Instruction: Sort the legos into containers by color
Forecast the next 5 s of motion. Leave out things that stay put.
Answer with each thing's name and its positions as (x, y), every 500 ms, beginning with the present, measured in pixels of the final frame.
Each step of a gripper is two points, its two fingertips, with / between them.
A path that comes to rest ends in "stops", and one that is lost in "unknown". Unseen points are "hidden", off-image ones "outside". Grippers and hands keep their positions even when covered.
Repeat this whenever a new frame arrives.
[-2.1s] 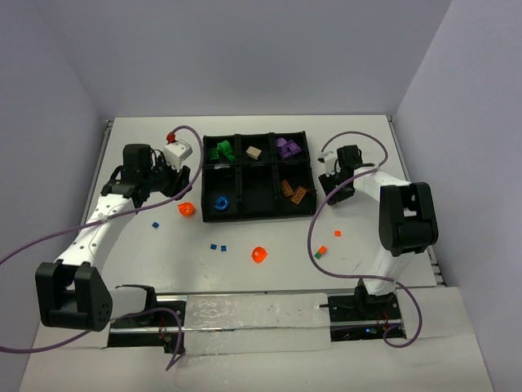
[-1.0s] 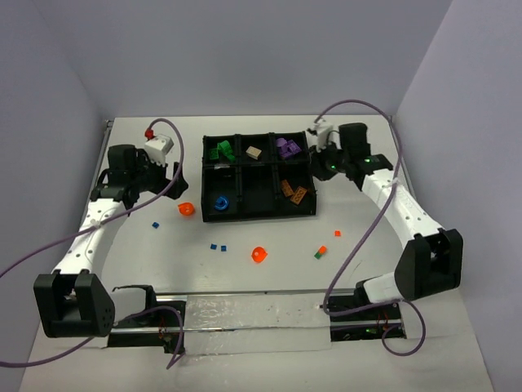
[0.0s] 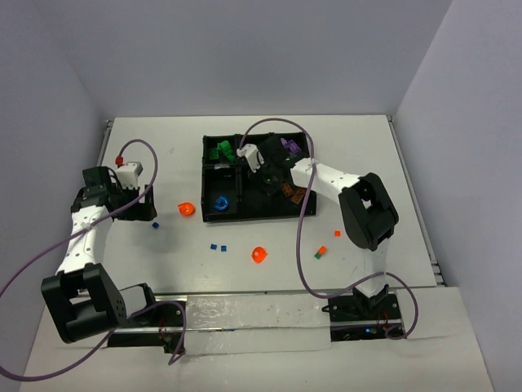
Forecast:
small blue lego: (155, 225) (155, 225) (155, 225) hidden hidden hidden hidden hidden (224, 185) stops
robot's left gripper: (132, 212)/(156, 214) (135, 218)/(154, 219) (143, 222)/(156, 226) (148, 224)/(158, 227) (155, 223)/(158, 224) (155, 213)/(157, 214) (204, 183)/(206, 184) (220, 187)/(224, 190) (218, 174)/(229, 181) (183, 149)/(197, 157) (164, 167)/(179, 171)
robot's right gripper: (261, 192)/(264, 189) (253, 195)/(264, 181) (251, 177)/(264, 161) (289, 167)/(306, 155) (302, 175)/(319, 164) (313, 193)/(329, 179) (311, 212)/(324, 194) (290, 233)/(293, 211) (272, 249)/(266, 231) (262, 253)/(253, 238) (259, 256)/(257, 252)

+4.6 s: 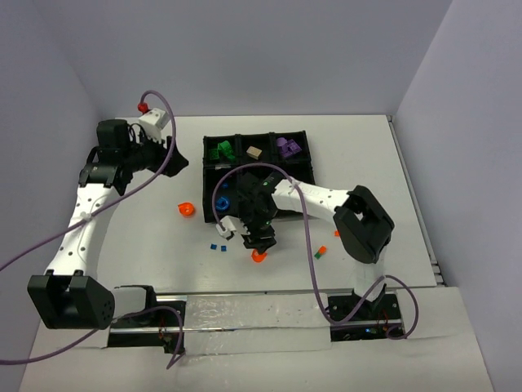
round orange lego: (259, 255) (261, 258) (259, 202) (255, 194) (257, 188) (260, 185) stops
round orange lego: (186, 209) (186, 209) (186, 209) (186, 209) (186, 209) (186, 209) (185, 210) (180, 199) (188, 168) (245, 177) (254, 182)
robot's left gripper: (174, 155)/(189, 162) (159, 173)/(174, 177) (159, 202)/(175, 206) (163, 208)/(177, 211) (173, 212)/(183, 212) (179, 218)/(186, 216) (183, 213)/(186, 211) (176, 207)/(176, 207) (194, 156)/(194, 156) (249, 174)/(249, 174) (249, 176)/(254, 181)
robot's right gripper: (260, 254)/(252, 243) (257, 254)/(257, 254) (260, 192)/(260, 192) (259, 172)/(259, 171) (254, 182)/(262, 172) (256, 173)/(270, 156) (270, 177)/(285, 159) (282, 176)/(297, 160) (320, 205)/(342, 188) (344, 231)/(365, 218) (343, 227)/(363, 220)

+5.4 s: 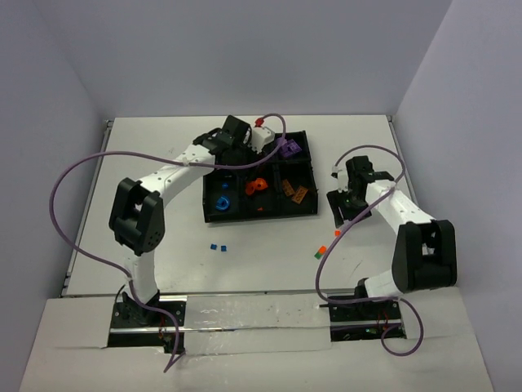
small orange lego: (338, 234) (339, 234) (341, 233) hidden hidden hidden (258, 193) stops
robot's left gripper: (245, 170)/(256, 179) (235, 152)/(252, 165) (218, 147)/(237, 157) (173, 149)/(196, 154) (175, 195)/(191, 211) (185, 217)/(191, 240) (200, 229)/(199, 249) (214, 236)/(211, 250) (213, 243)/(210, 254) (214, 245)/(213, 248) (214, 235)/(213, 238)
robot's right gripper: (337, 226)/(353, 222) (335, 234)/(348, 231) (339, 234)/(341, 233) (340, 172)/(343, 171) (271, 174)/(273, 171) (255, 189)/(258, 185) (251, 192)/(262, 177) (287, 152)/(305, 137) (304, 161)/(323, 147) (307, 165)/(327, 151) (331, 194)/(352, 181)

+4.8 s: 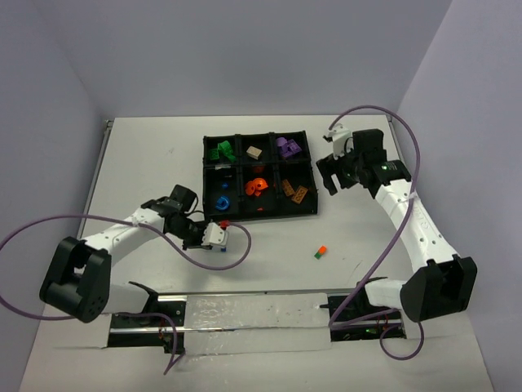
small blue lego: hidden hidden hidden hidden hidden hidden (220, 212) (228, 263) (228, 270) stops
robot's left gripper: (211, 245)/(210, 248) (221, 204)/(221, 207) (221, 184)/(224, 197) (221, 180)/(224, 194) (213, 173)/(218, 193) (217, 180)/(219, 195) (220, 185)/(221, 188) (219, 182)/(221, 194) (227, 235)/(221, 254) (224, 243)/(222, 260) (222, 239)/(223, 255)
robot's right gripper: (325, 184)/(346, 171) (336, 209)/(357, 196) (338, 218)/(358, 204) (337, 220)/(356, 207) (330, 206)/(349, 194) (326, 204)/(345, 194) (315, 194)/(333, 186) (297, 180)/(314, 172) (308, 203)/(325, 193) (319, 201)/(337, 192) (319, 202)/(337, 193)

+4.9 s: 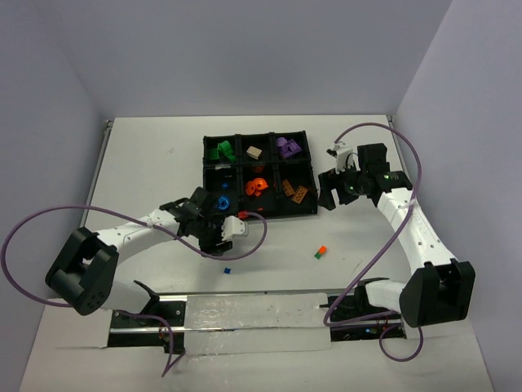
robot's left gripper: (222, 239)/(222, 255) (224, 245)/(224, 257) (224, 249)/(224, 251) (219, 192)/(220, 194) (217, 175)/(224, 191) (221, 235)/(217, 251) (230, 258)/(221, 269) (236, 266)/(225, 272) (233, 267)/(223, 272) stops
robot's right gripper: (319, 202)/(337, 193) (319, 202)/(338, 193) (320, 203)/(339, 193) (320, 204)/(339, 194) (321, 205)/(340, 195) (322, 209)/(341, 199) (323, 212)/(342, 201) stops

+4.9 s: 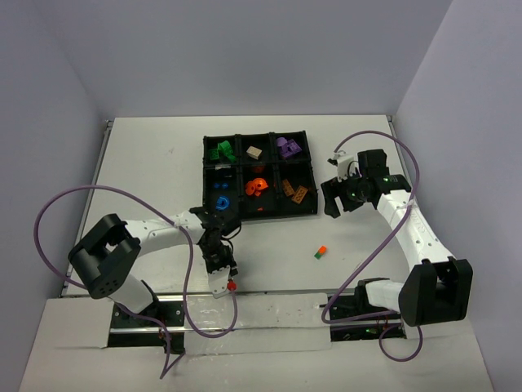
robot's left gripper: (231, 271)/(224, 274) (230, 271)/(225, 273) (230, 268)/(227, 270) (237, 239)/(235, 241) (229, 185)/(227, 194) (227, 174)/(226, 188) (227, 176)/(226, 197) (224, 169)/(227, 190) stops
robot's right gripper: (326, 211)/(345, 201) (326, 211)/(345, 201) (327, 212)/(346, 202) (326, 212)/(345, 203) (325, 210)/(344, 201) (325, 210)/(344, 201) (298, 184)/(315, 179) (242, 170)/(260, 166) (227, 170)/(245, 166) (220, 169)/(238, 165) (218, 171)/(236, 166)

